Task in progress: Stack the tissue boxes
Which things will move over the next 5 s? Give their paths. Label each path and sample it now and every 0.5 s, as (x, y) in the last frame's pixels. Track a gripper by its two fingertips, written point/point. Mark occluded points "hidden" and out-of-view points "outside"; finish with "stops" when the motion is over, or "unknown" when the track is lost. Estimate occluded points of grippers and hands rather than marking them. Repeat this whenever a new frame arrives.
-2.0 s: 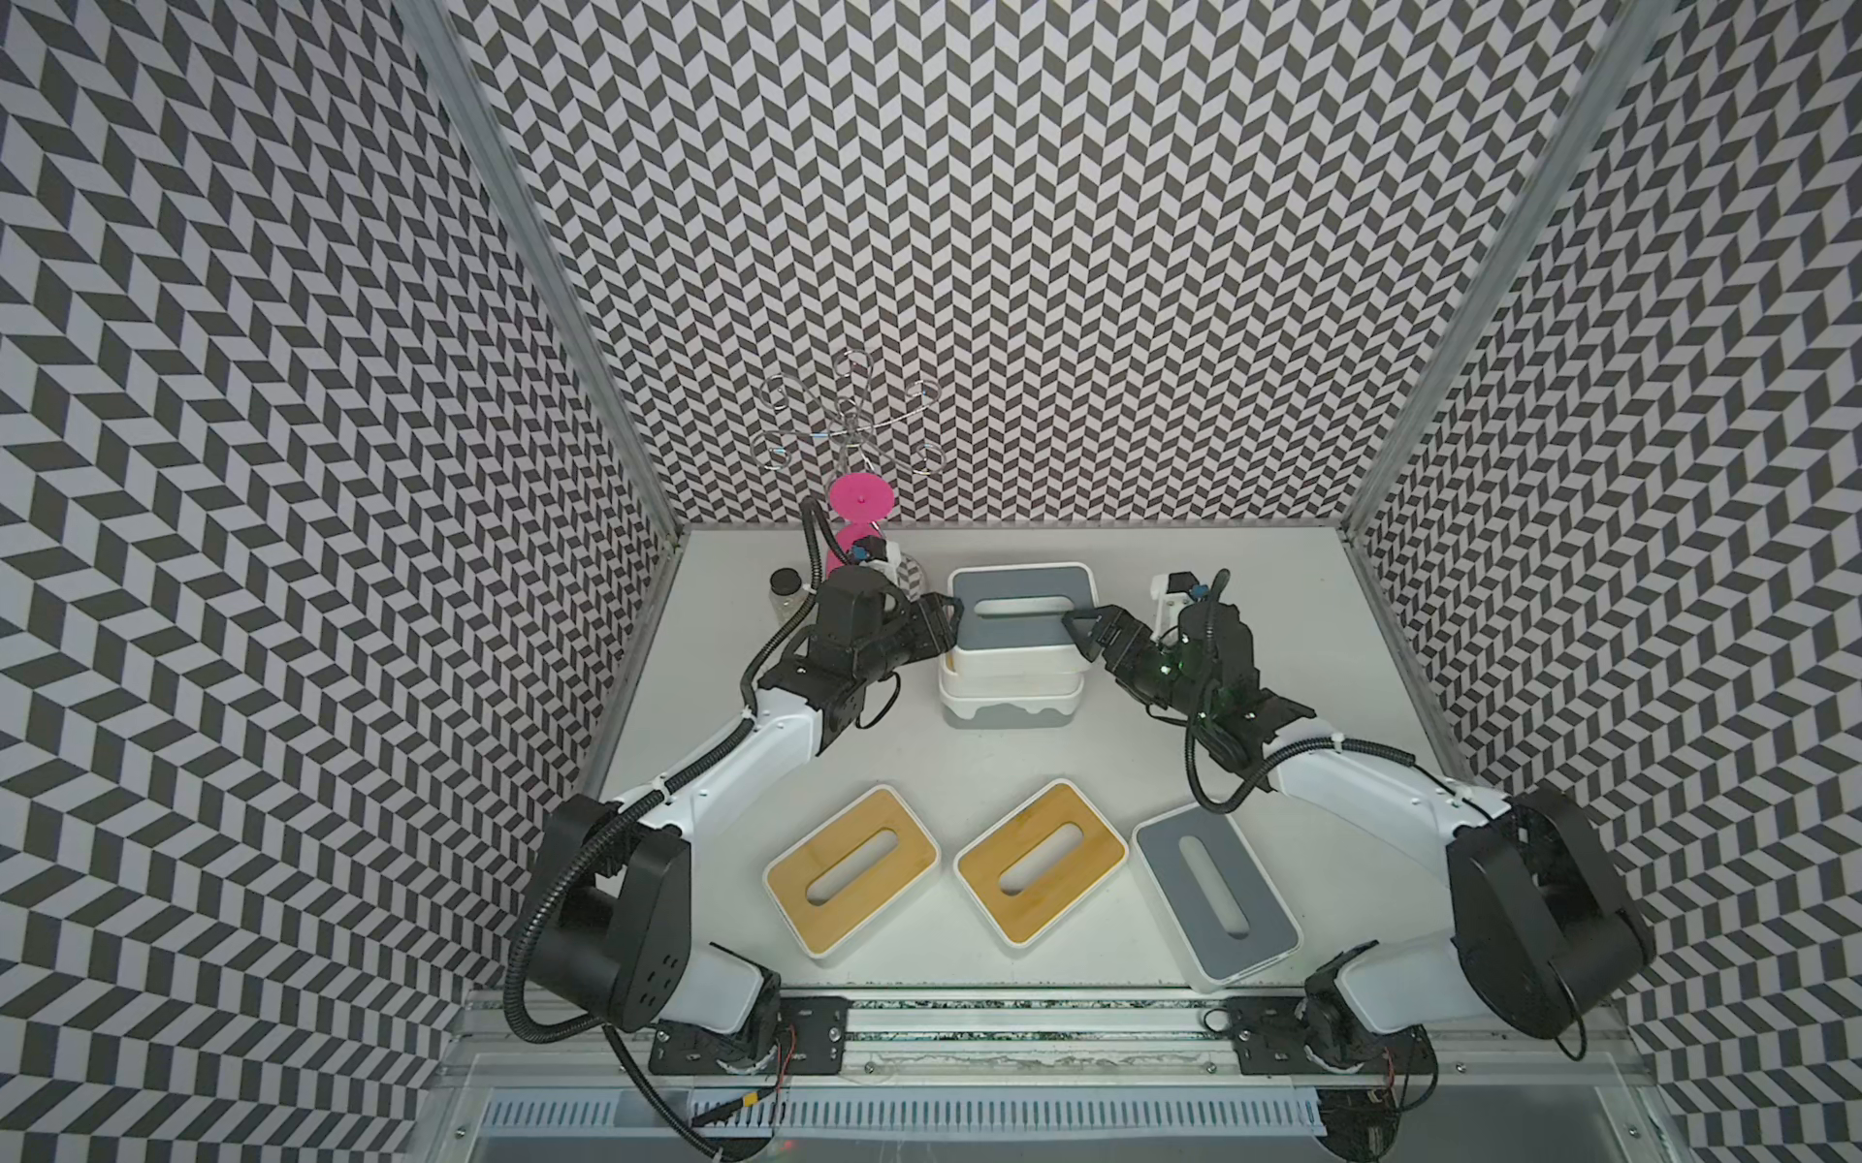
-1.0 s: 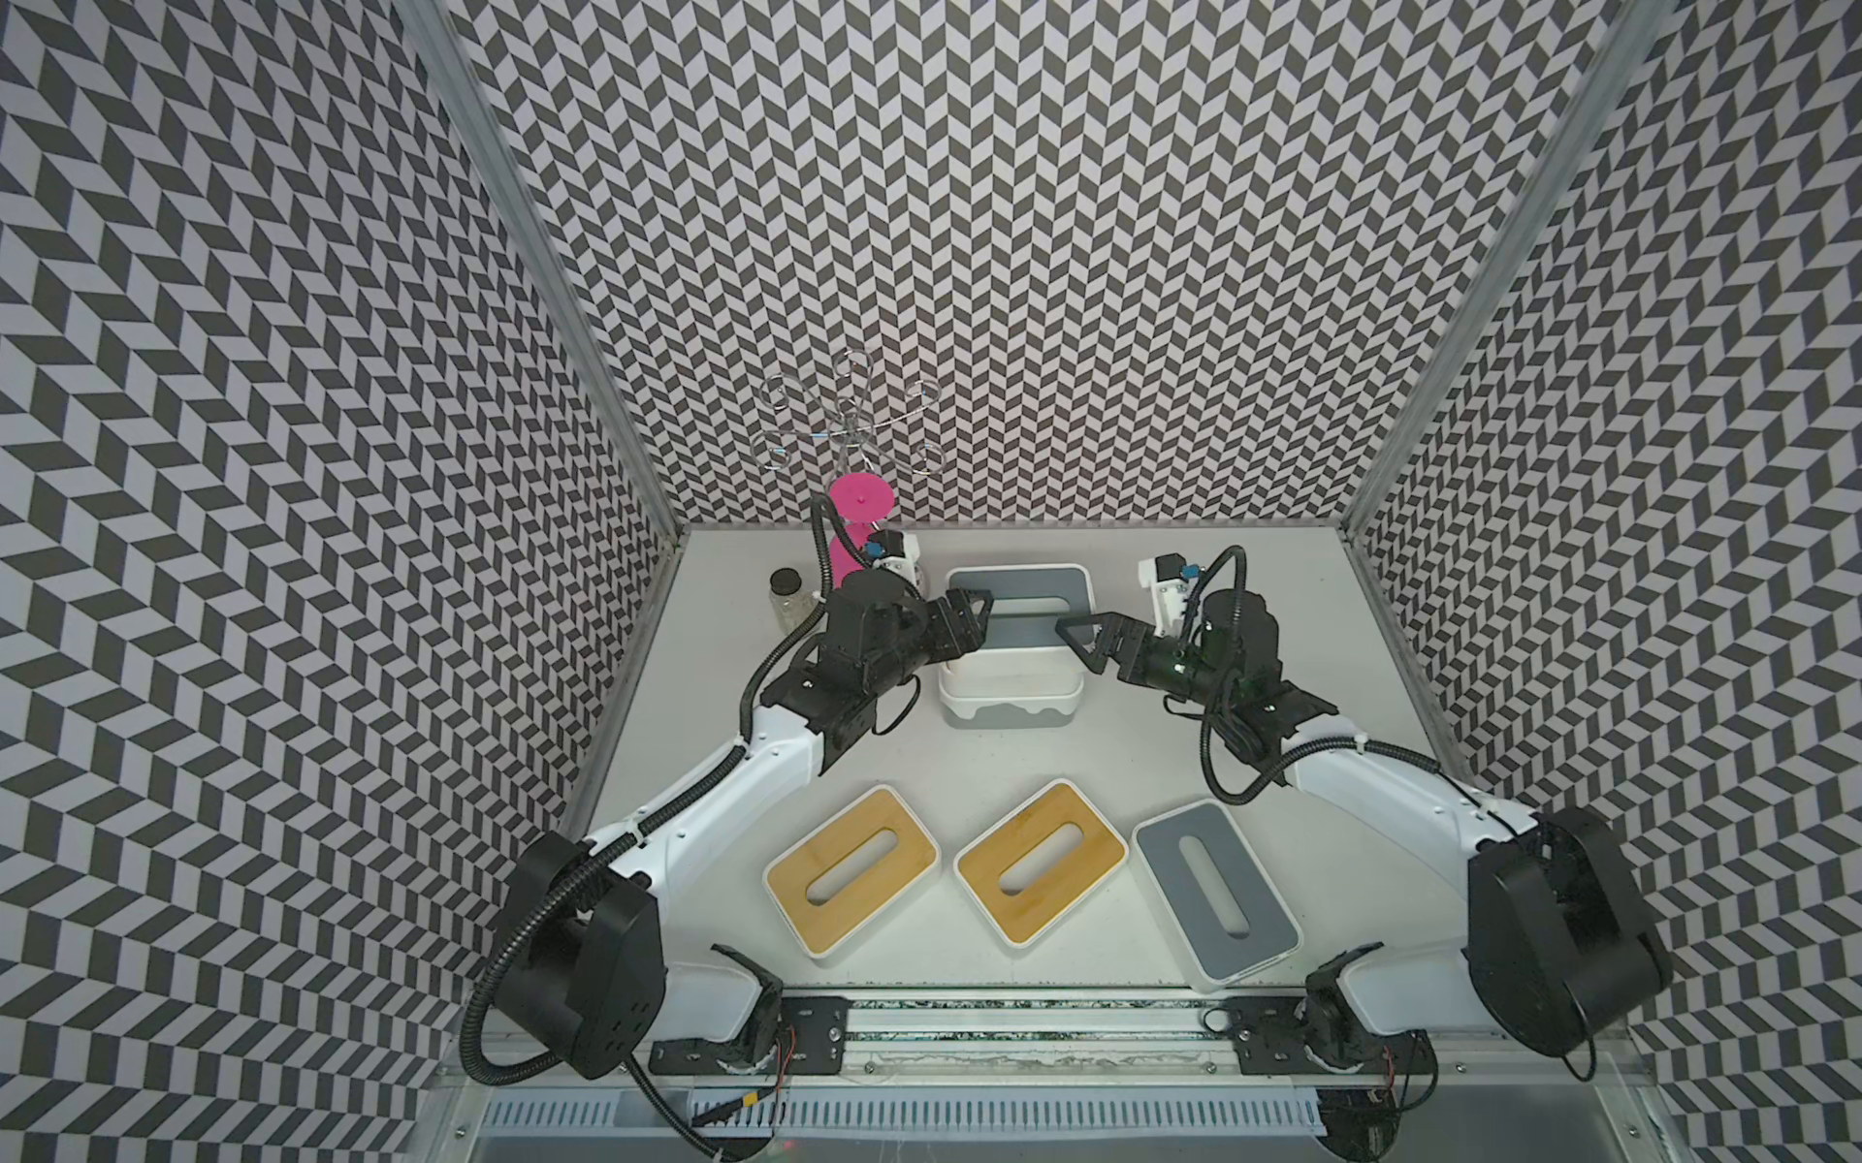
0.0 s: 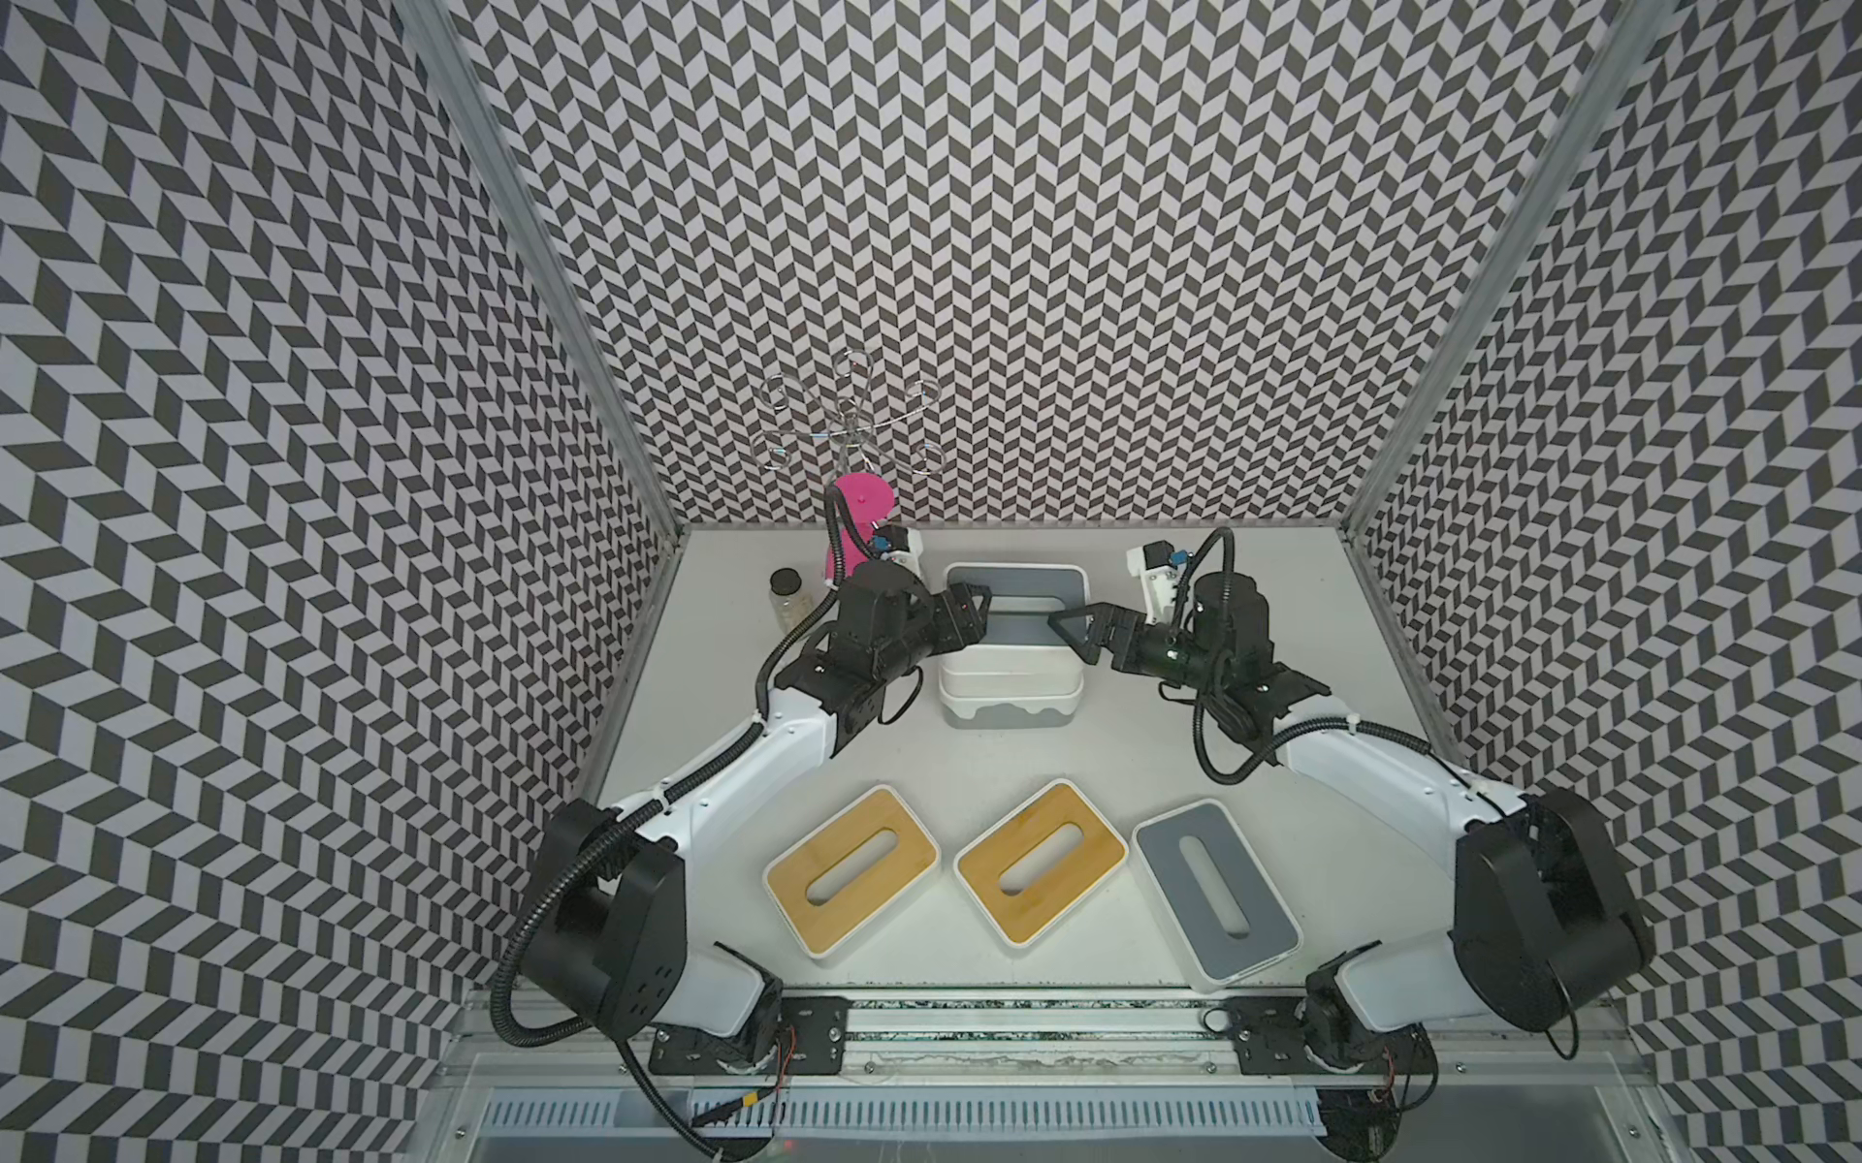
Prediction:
robot's left gripper: (944, 604)/(992, 593) (942, 603)/(990, 592) (943, 605)/(992, 594) (943, 610)/(994, 599) (945, 604)/(996, 594) (944, 606)/(998, 595) (946, 609)/(1007, 597) (942, 603)/(1005, 591) (939, 595)/(1002, 583) (946, 618)/(1011, 616) (1028, 744)/(1098, 780)
robot's right gripper: (1048, 619)/(1086, 627) (1044, 609)/(1082, 618) (1043, 605)/(1082, 615) (1042, 603)/(1082, 613) (1042, 603)/(1082, 613) (1043, 602)/(1083, 613) (1044, 601)/(1086, 613) (1043, 595)/(1085, 607) (1046, 596)/(1088, 606) (1062, 620)/(1103, 625) (1085, 720)/(1123, 717)

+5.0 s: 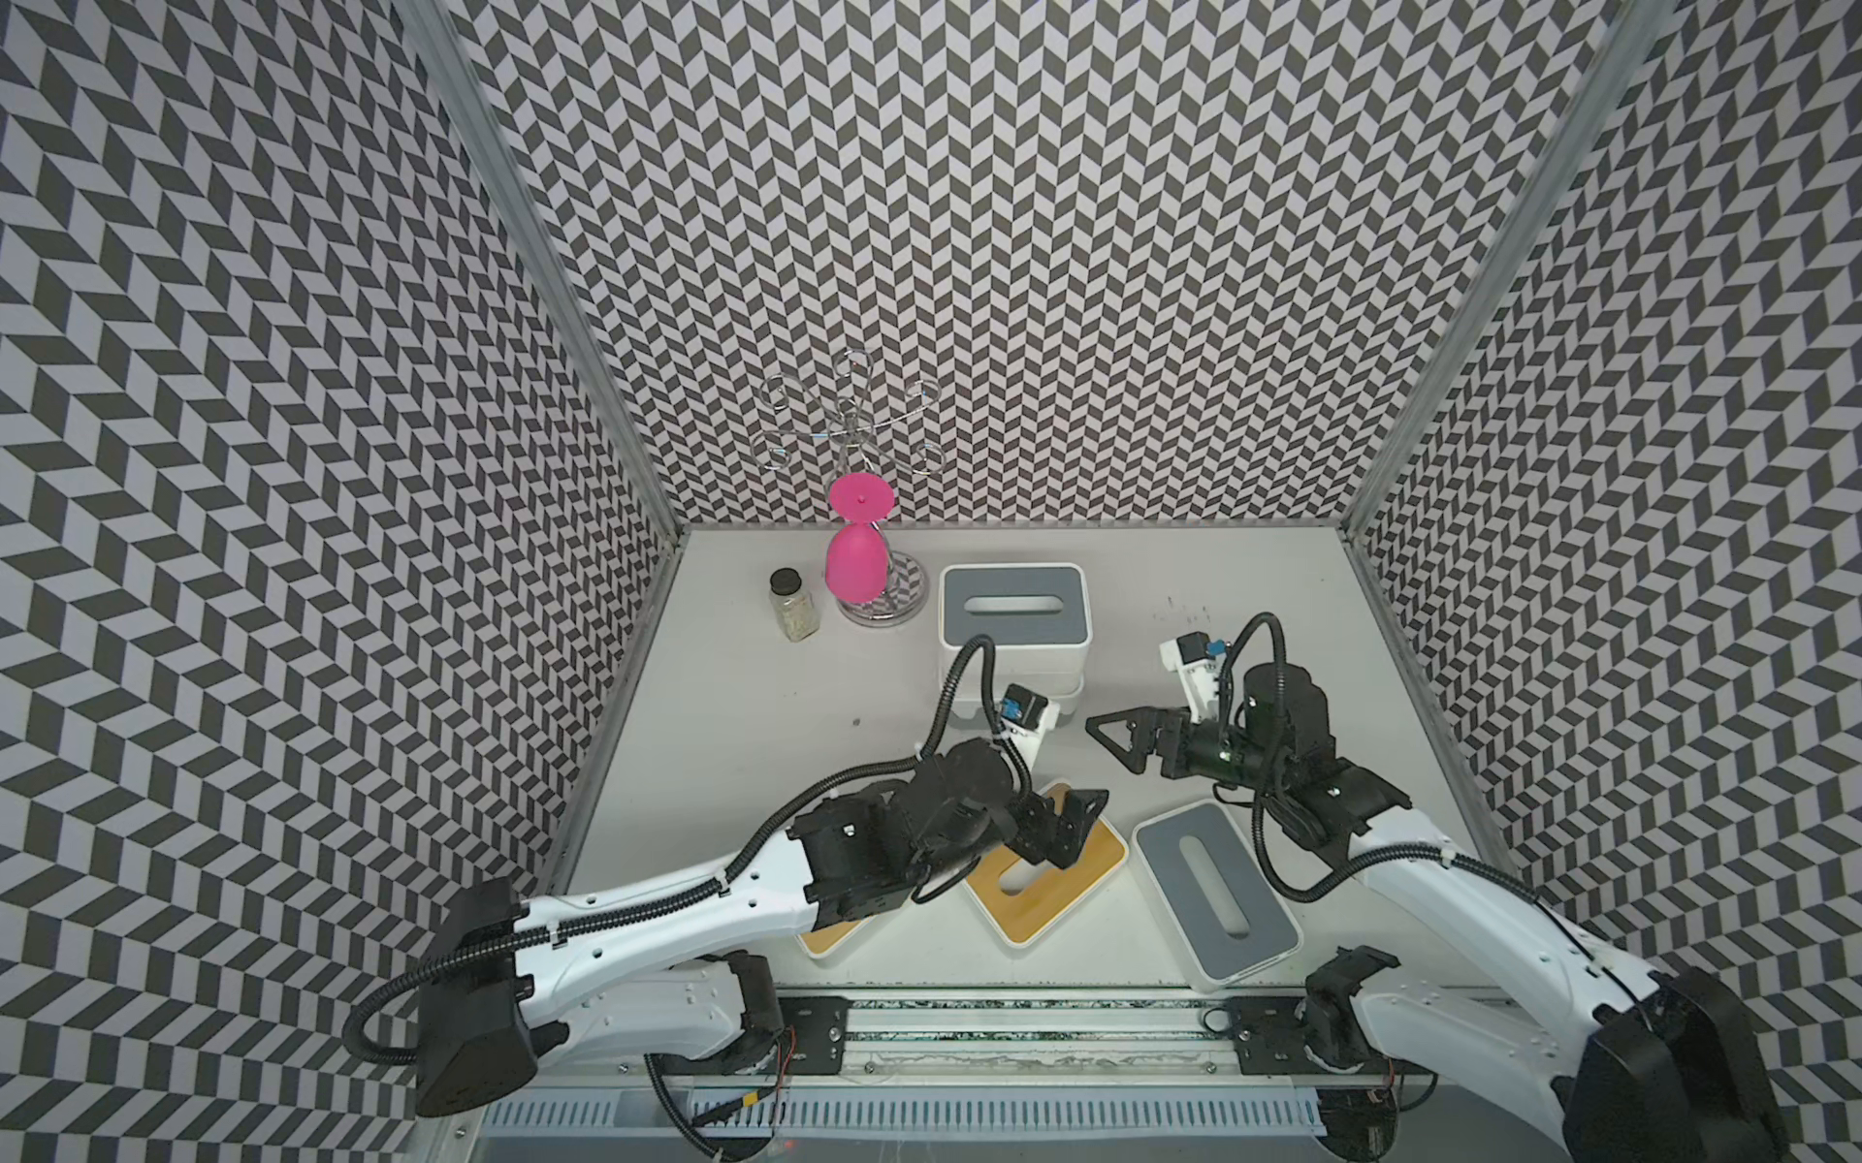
white tissue box with wooden lid: (1042, 861) (1042, 861) (1042, 861) (1042, 855) (1039, 852) (1039, 841) (1041, 804) (1042, 790) (1042, 779) (1043, 754) (1044, 729)
robot's left gripper: (1035, 754)/(1104, 793) (1069, 858)/(1129, 918) (1049, 870)/(1099, 923) (1040, 860)/(1078, 901) (1047, 864)/(1073, 896) (1047, 858)/(1072, 890) (1048, 826)/(1075, 859) (1052, 814)/(1077, 851) (1054, 813)/(1079, 850) (1046, 791)/(1084, 844) (995, 705)/(1063, 764)
robot's right gripper: (1087, 725)/(1124, 723) (1100, 781)/(1142, 783) (1105, 783)/(1148, 786) (1105, 783)/(1148, 786) (1105, 783)/(1148, 787) (1108, 780)/(1152, 783) (1099, 797)/(1130, 797) (1094, 806)/(1115, 808) (1096, 796)/(1110, 797) (1096, 786)/(1109, 788) (1105, 735)/(1114, 737)

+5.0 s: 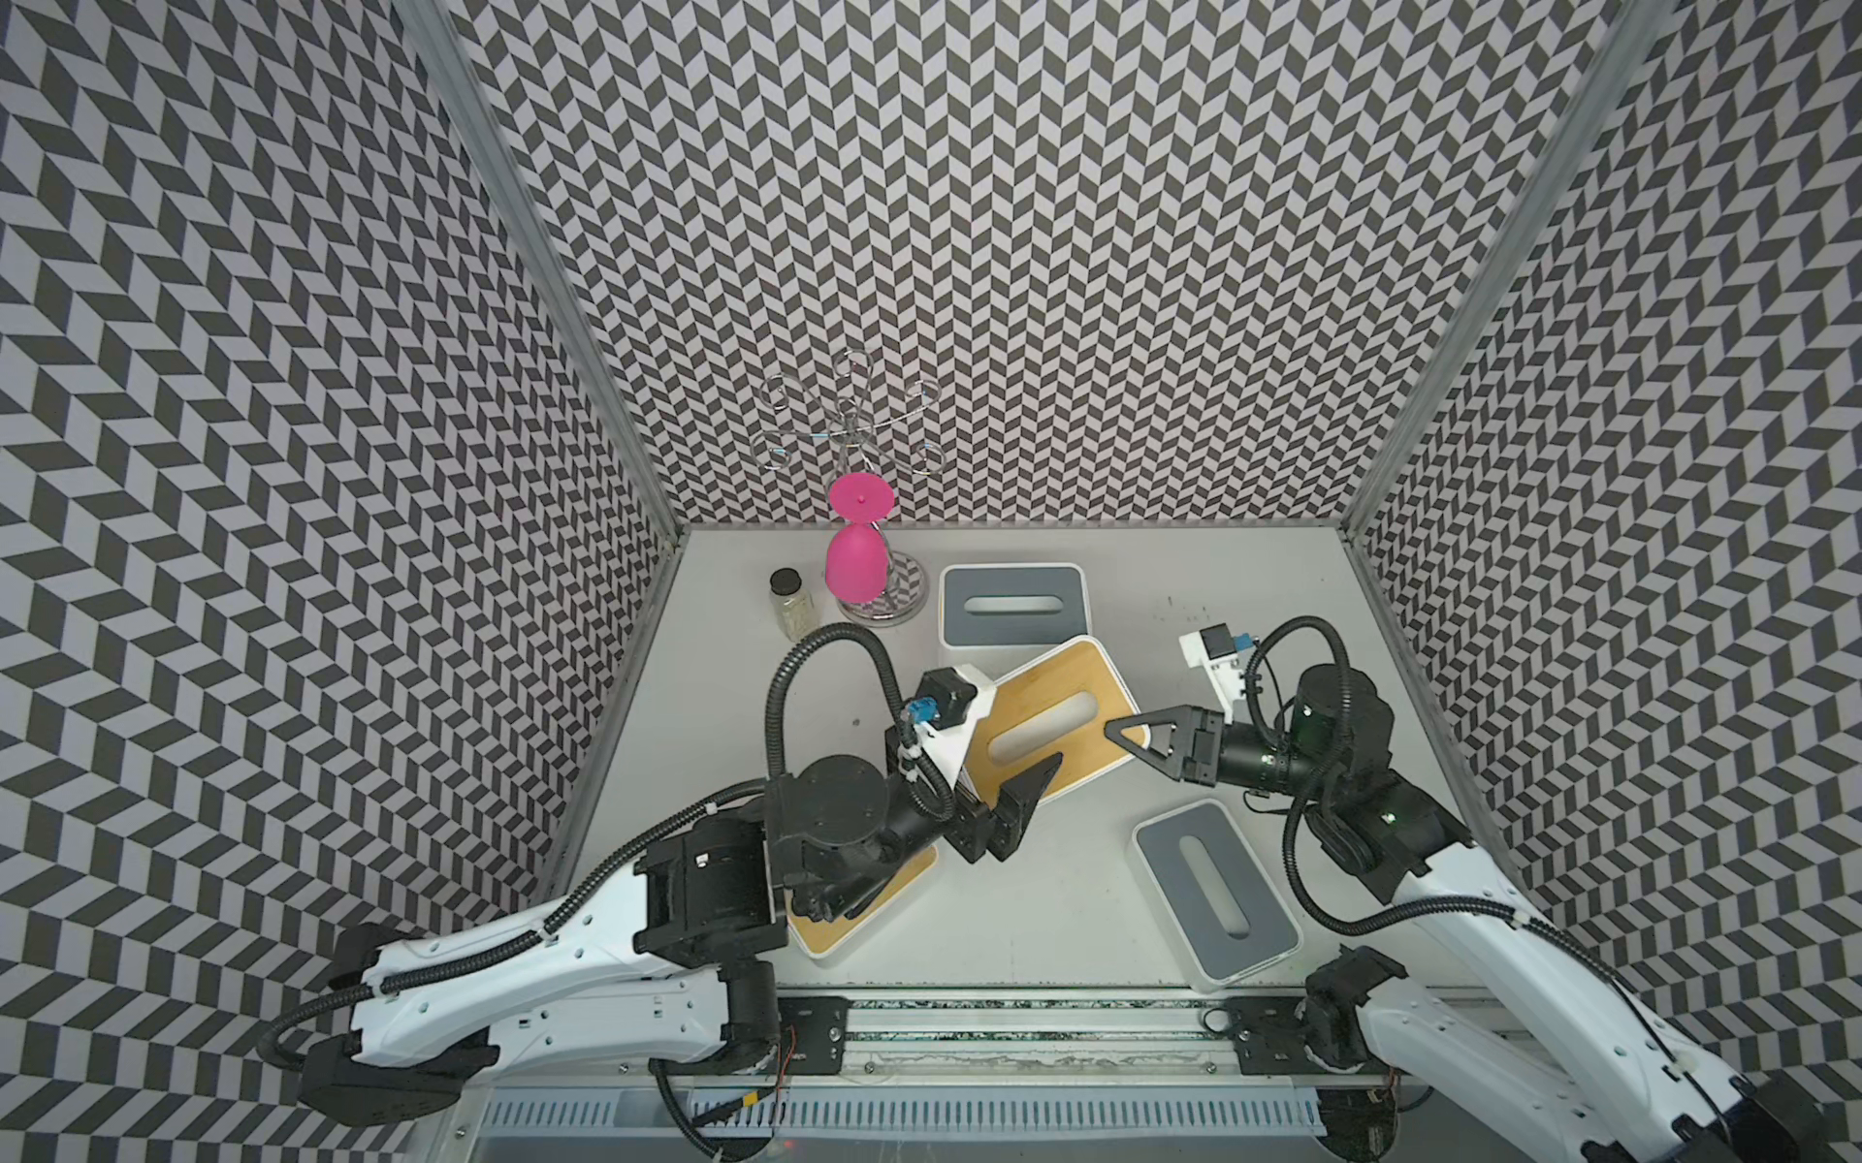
white tissue box with wooden lid: (1044, 727) (1047, 619) (1035, 566) (1020, 554) (1013, 556) (1010, 561) (1012, 564) (1019, 571) stops
robot's left gripper: (988, 698)/(1059, 755) (883, 593)/(963, 607) (886, 548)/(948, 542) (911, 557)/(969, 548) (914, 561)/(971, 552) (925, 568)/(977, 559) stops
robot's right gripper: (1106, 729)/(1115, 731) (1114, 621)/(1119, 633) (1084, 569)/(1092, 592) (1067, 558)/(1078, 582) (1059, 559)/(1069, 582) (1056, 563)/(1068, 586) (1054, 564)/(1070, 588) (1052, 575)/(1076, 603) (1051, 573)/(1082, 602) (1055, 571)/(1091, 600) (1070, 571)/(1109, 600)

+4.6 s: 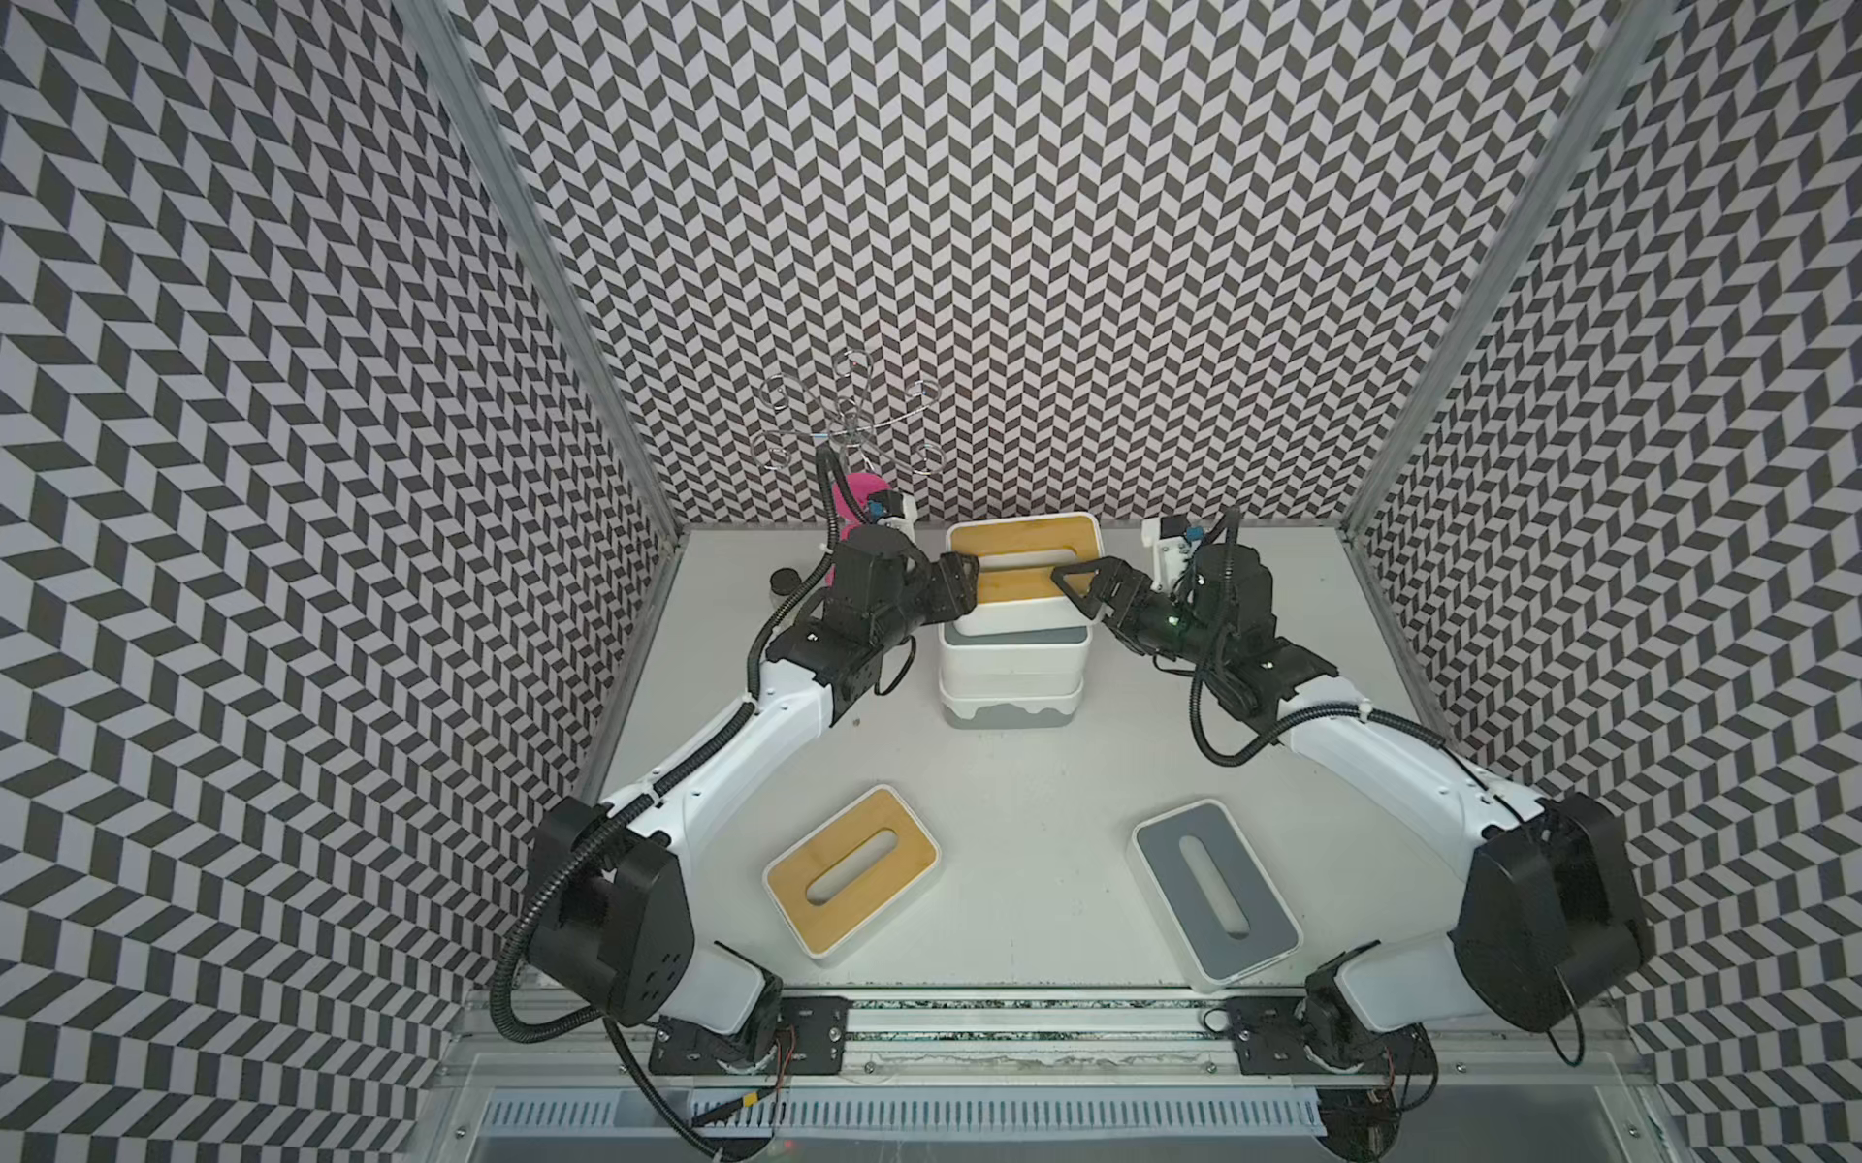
robot's left gripper: (931, 572)/(977, 563) (931, 573)/(976, 564) (946, 569)/(991, 562) (949, 569)/(994, 562) (944, 582)/(989, 575) (944, 587)/(991, 581) (942, 588)/(988, 581) (941, 587)/(988, 580) (939, 587)/(997, 581) (920, 613)/(983, 611) (987, 730)/(1055, 755)
robot's right gripper: (1057, 570)/(1093, 599) (1073, 572)/(1112, 600) (1066, 566)/(1106, 587) (1055, 570)/(1097, 586) (1047, 577)/(1090, 590) (1047, 578)/(1090, 591) (1048, 578)/(1091, 590) (1047, 583)/(1091, 595) (1049, 586)/(1096, 597) (1077, 614)/(1123, 618) (1096, 711)/(1150, 712)

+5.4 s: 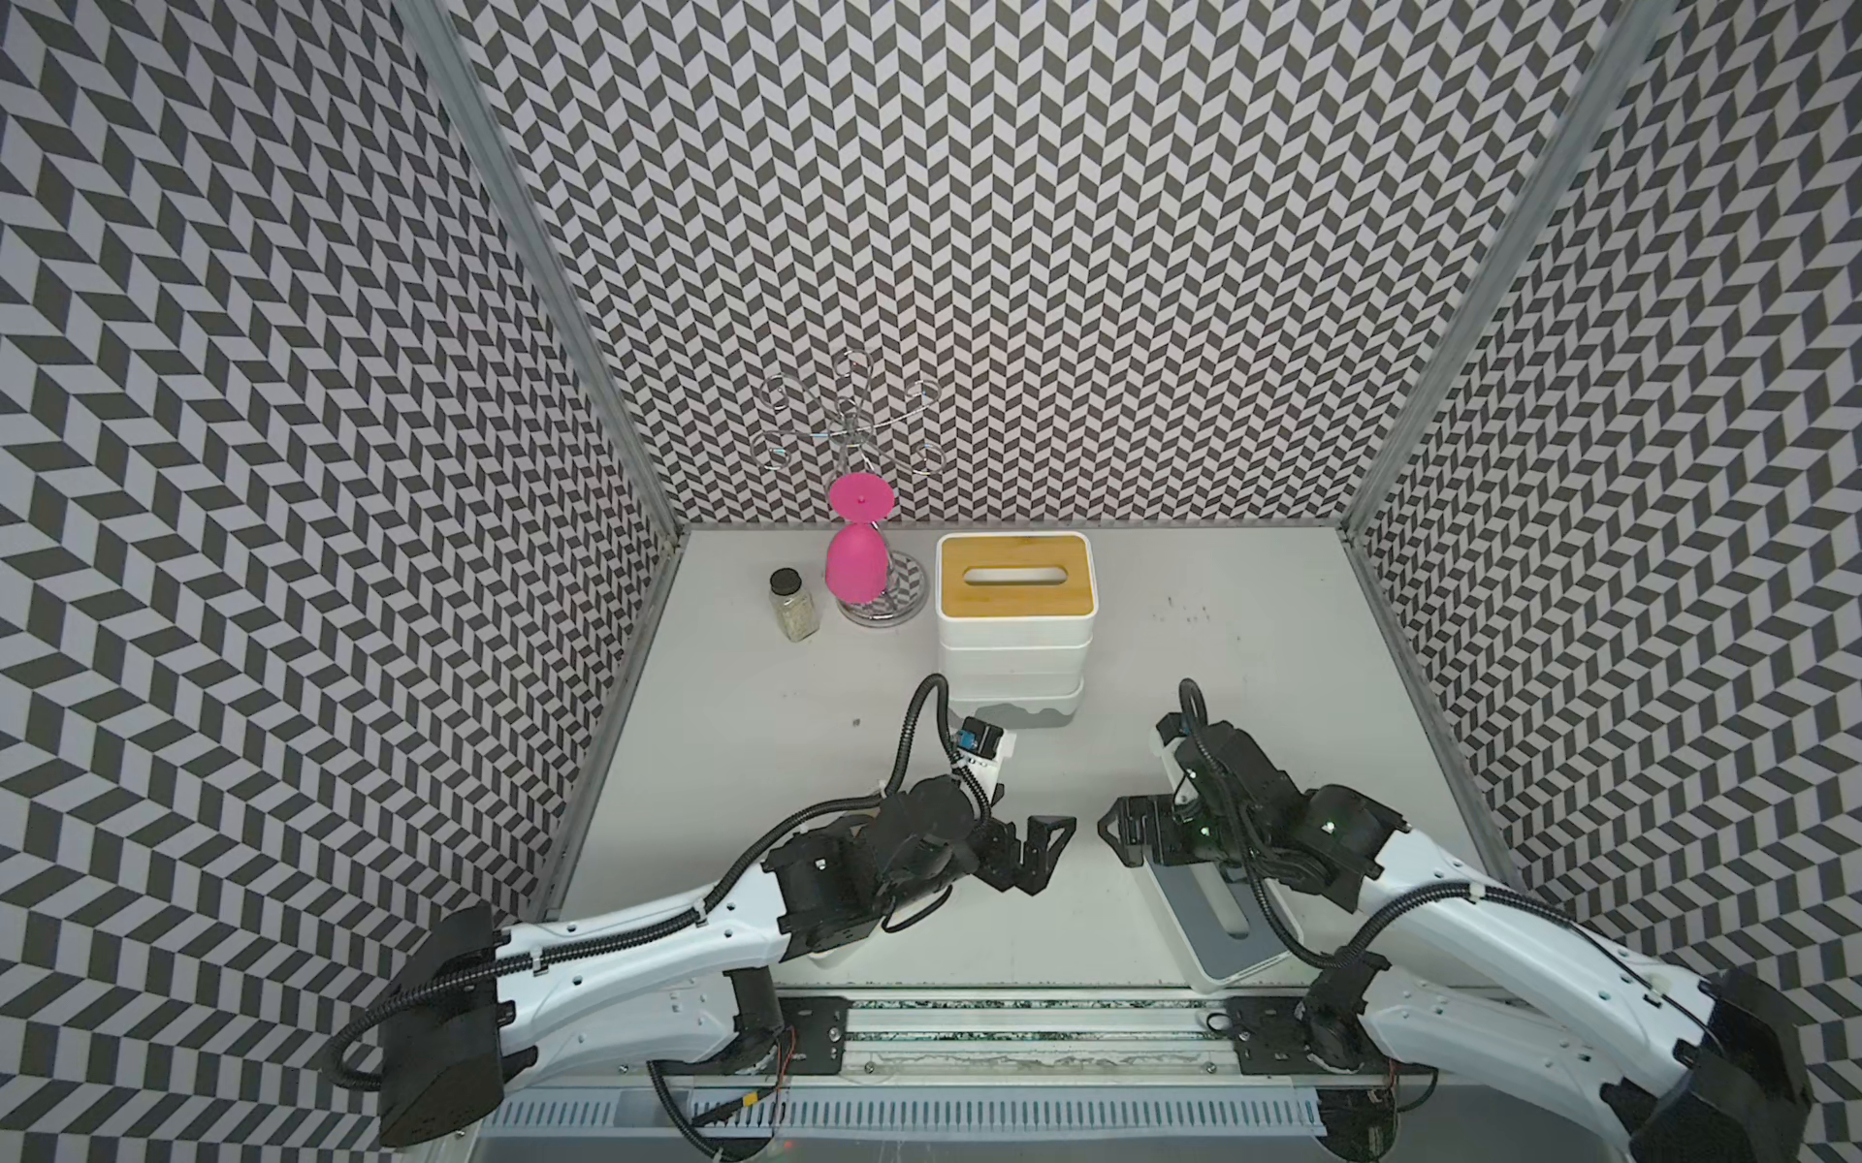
white tissue box with grey lid: (1213, 890) (1213, 890) (1211, 892) (1205, 893) (1190, 879) (1148, 826) (1119, 789) (1115, 781) (1111, 773) (1104, 759) (1092, 737)
robot's left gripper: (1005, 790)/(1073, 823) (992, 801)/(1059, 824) (990, 799)/(1057, 819) (985, 798)/(1052, 817) (979, 793)/(1045, 810) (971, 757)/(1032, 763) (1002, 732)/(1061, 734) (1008, 727)/(1062, 722) (1030, 729)/(1071, 727) (1037, 725)/(1070, 724) (1024, 713)/(1056, 713)
robot's right gripper: (1101, 826)/(1170, 821) (1120, 885)/(1196, 879) (1129, 882)/(1188, 875) (1133, 875)/(1171, 869) (1120, 860)/(1155, 854) (1090, 807)/(1123, 797) (1058, 778)/(1088, 760) (1057, 770)/(1084, 748) (1055, 771)/(1082, 748) (1052, 774)/(1079, 751) (1048, 767)/(1092, 728)

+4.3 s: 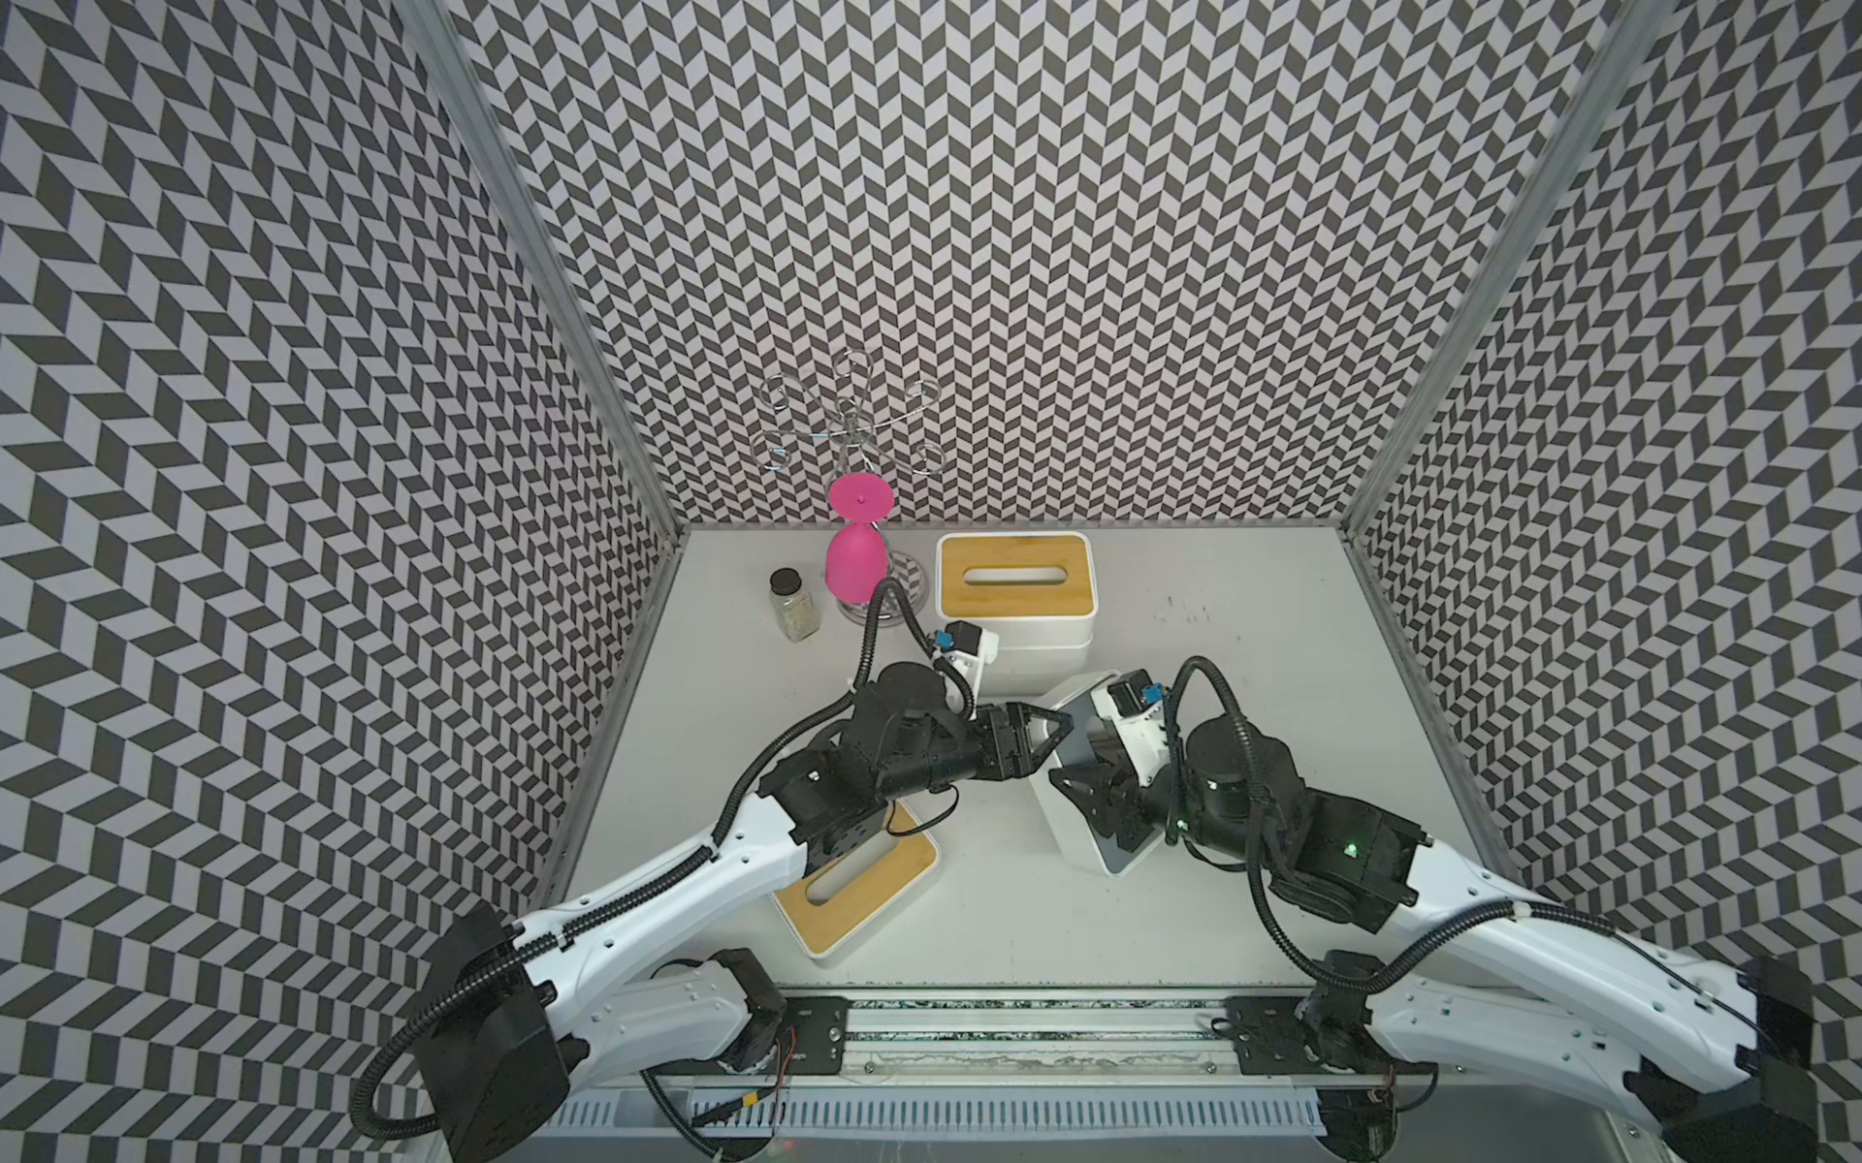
white tissue box with grey lid: (1108, 768) (1096, 746) (1084, 724) (1064, 644) (1038, 554) (1021, 532) (1010, 541) stops
robot's left gripper: (1036, 725)/(1072, 724) (1033, 721)/(1066, 721) (1007, 696)/(1036, 695) (978, 611)/(1002, 607) (941, 550)/(957, 528) (933, 552)/(941, 524) (933, 561)/(938, 531) (941, 568)/(947, 538) (943, 567)/(953, 532) (937, 579)/(955, 532) (927, 577)/(958, 528)
robot's right gripper: (1052, 774)/(1079, 750) (1045, 775)/(1084, 740) (1086, 724)/(1137, 685) (1133, 646)/(1188, 633) (1155, 549)/(1215, 558) (1131, 513)/(1176, 533) (1091, 517)/(1131, 536) (1067, 527)/(1106, 545) stops

